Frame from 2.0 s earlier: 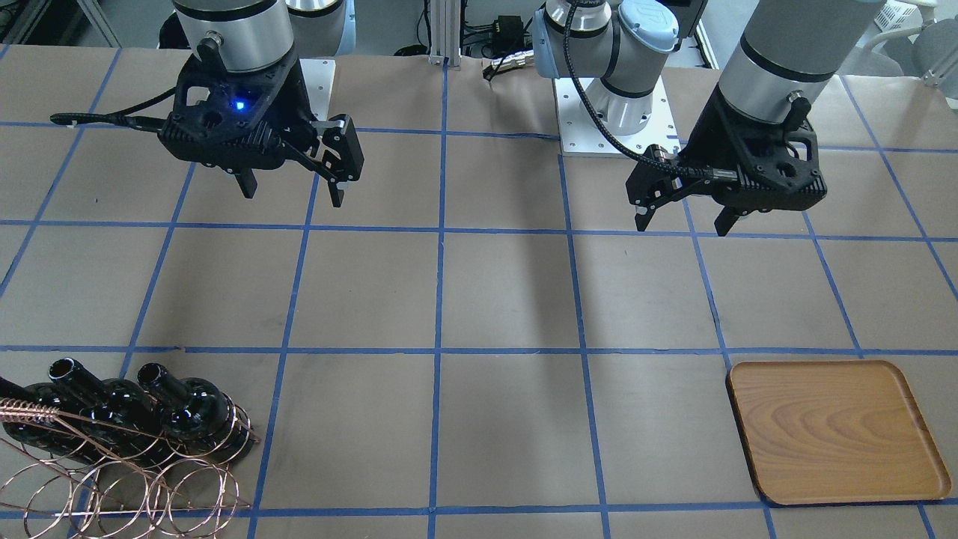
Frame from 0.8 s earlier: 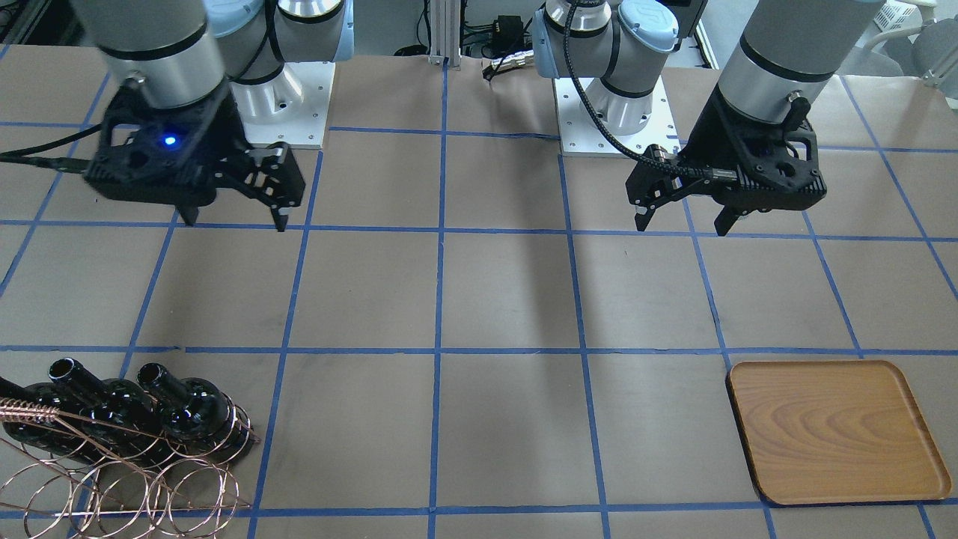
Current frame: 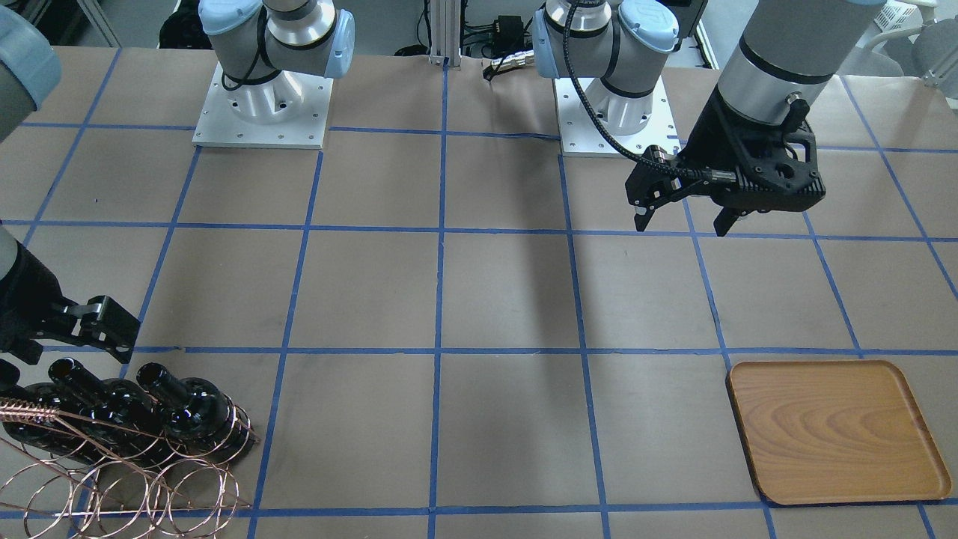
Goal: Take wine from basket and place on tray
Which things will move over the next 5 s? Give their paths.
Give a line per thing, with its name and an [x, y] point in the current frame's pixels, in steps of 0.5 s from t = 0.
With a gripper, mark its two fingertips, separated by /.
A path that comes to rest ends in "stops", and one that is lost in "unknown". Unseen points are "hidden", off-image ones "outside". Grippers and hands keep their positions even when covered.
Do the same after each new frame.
dark wine bottle: [117, 409] [117, 409] [117, 406] [132, 353] [146, 299] [208, 268] [311, 255] [394, 249] [428, 257] [463, 265] [475, 271]
robot's left gripper: [714, 231]/[641, 227] [715, 231]/[643, 227] [715, 231]/[642, 228] [715, 231]/[642, 227] [715, 231]/[643, 228] [734, 229]/[660, 227] [790, 230]/[720, 235] [842, 236]/[775, 244] [861, 243]/[794, 252] [870, 245]/[803, 253] [873, 245]/[806, 253]
robot's right gripper: [126, 355]/[40, 356] [123, 378]/[47, 381] [86, 383]/[51, 384] [48, 352]/[16, 351] [71, 238]/[38, 236] [196, 209]/[168, 205] [322, 208]/[296, 203] [407, 202]/[384, 196] [463, 211]/[441, 205] [479, 219]/[458, 212] [482, 220]/[461, 214]

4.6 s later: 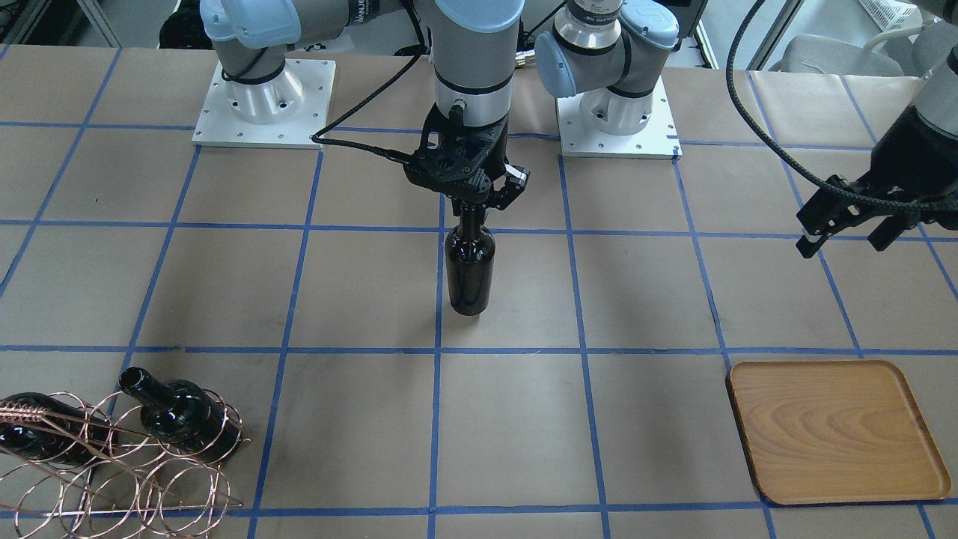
robot's left gripper: [871, 245]/[805, 253] [873, 245]/[806, 253] [871, 245]/[804, 252] [859, 245]/[793, 252] [804, 248]/[735, 249] [711, 236]/[638, 231] [576, 206]/[505, 196] [521, 208]/[456, 197] [515, 238]/[452, 227] [517, 253]/[457, 242] [512, 254]/[462, 244]
robot's right gripper: [480, 220]/[459, 213] [483, 220]/[462, 214] [494, 225]/[463, 216] [514, 218]/[451, 203] [454, 215]/[383, 204] [319, 196]/[240, 189] [275, 191]/[191, 189] [270, 194]/[184, 193] [271, 191]/[186, 191] [267, 192]/[179, 194] [258, 192]/[169, 192]

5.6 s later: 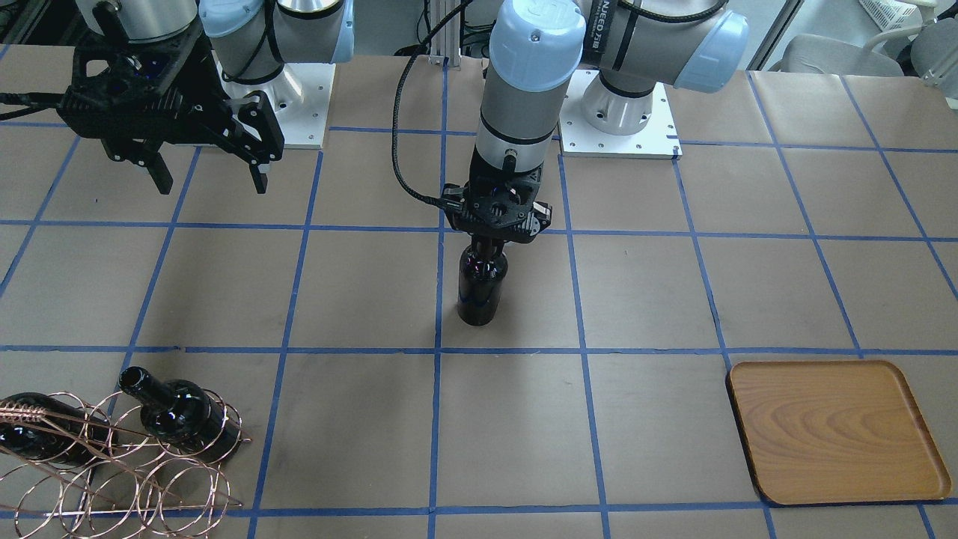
dark wine bottle: [482, 279] [514, 286] [551, 295] [673, 327] [796, 359] [858, 383] [867, 398] [873, 409] stops
robot's left gripper: [498, 249]/[477, 245] [508, 249]/[486, 245] [575, 263]/[552, 258] [722, 297]/[697, 292] [879, 332]/[852, 325] [941, 360]/[915, 354] [941, 380]/[916, 373] [955, 381]/[908, 369] outside/[901, 301] [862, 248]/[783, 238] [724, 210]/[647, 198]

